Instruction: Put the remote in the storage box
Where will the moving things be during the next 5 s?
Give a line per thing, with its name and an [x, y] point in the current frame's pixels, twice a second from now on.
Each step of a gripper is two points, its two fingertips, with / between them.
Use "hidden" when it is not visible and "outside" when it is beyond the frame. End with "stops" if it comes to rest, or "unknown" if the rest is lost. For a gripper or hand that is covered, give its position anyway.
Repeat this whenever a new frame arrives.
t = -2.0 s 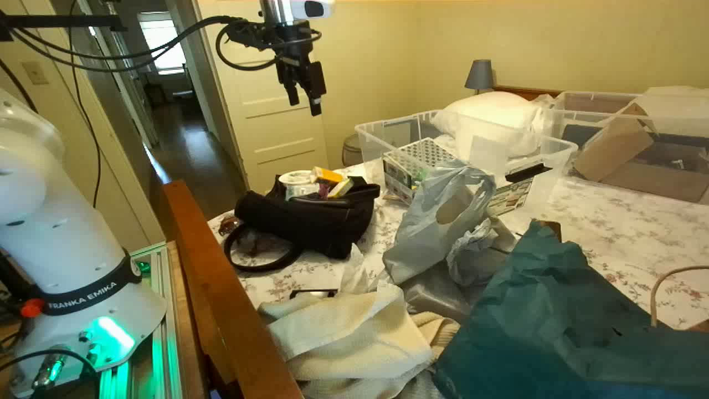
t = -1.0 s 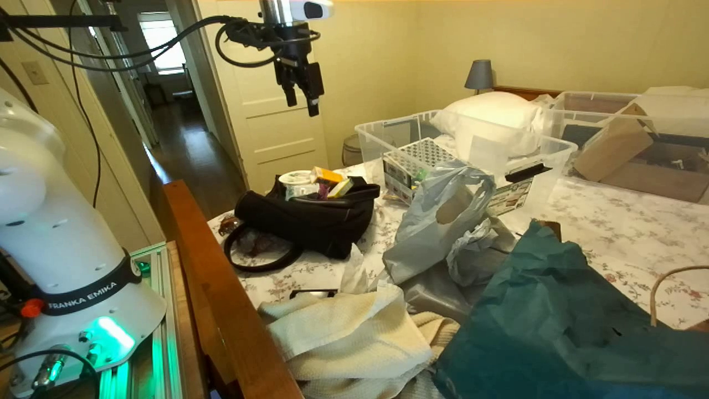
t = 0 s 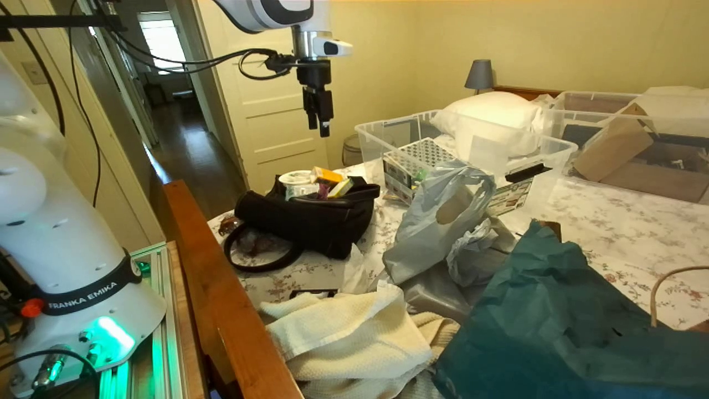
gripper: [325, 136]/[315, 130] [326, 137]/[315, 130] [325, 138]/[314, 131] [321, 145]/[311, 137] [323, 160]/[314, 151] [323, 174]/[318, 163] [323, 187]/[324, 177] [319, 200]/[323, 191] [317, 210]/[322, 204] [320, 212]/[323, 208] [327, 210]/[329, 205]

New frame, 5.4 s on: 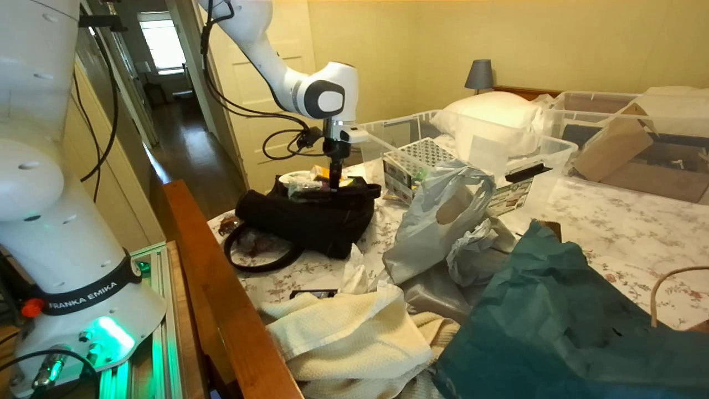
black remote control: [333, 193] [336, 173] [339, 153] [342, 139] [345, 135] [361, 113] [377, 91] [383, 87] [387, 90] [399, 93] [408, 103]
gripper: [334, 199]/[335, 192] [330, 179]/[329, 173] [342, 149]/[339, 144] [343, 146]/[340, 141] [348, 142]/[344, 137] [363, 112]/[356, 111] [385, 89]/[375, 90] [391, 90]/[380, 92] [392, 93]/[381, 94] [410, 92]/[395, 96] [419, 101]/[403, 107]

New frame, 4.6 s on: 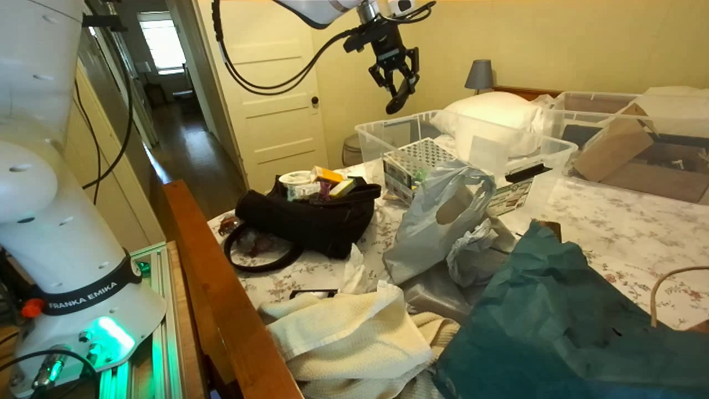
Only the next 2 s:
black remote control: [402, 94] [409, 105] [411, 115] [411, 127] [411, 134]
gripper: [413, 93]/[398, 98] [419, 103]/[404, 109] [420, 114]/[405, 120] [418, 127]/[404, 133] [419, 134]/[404, 139]

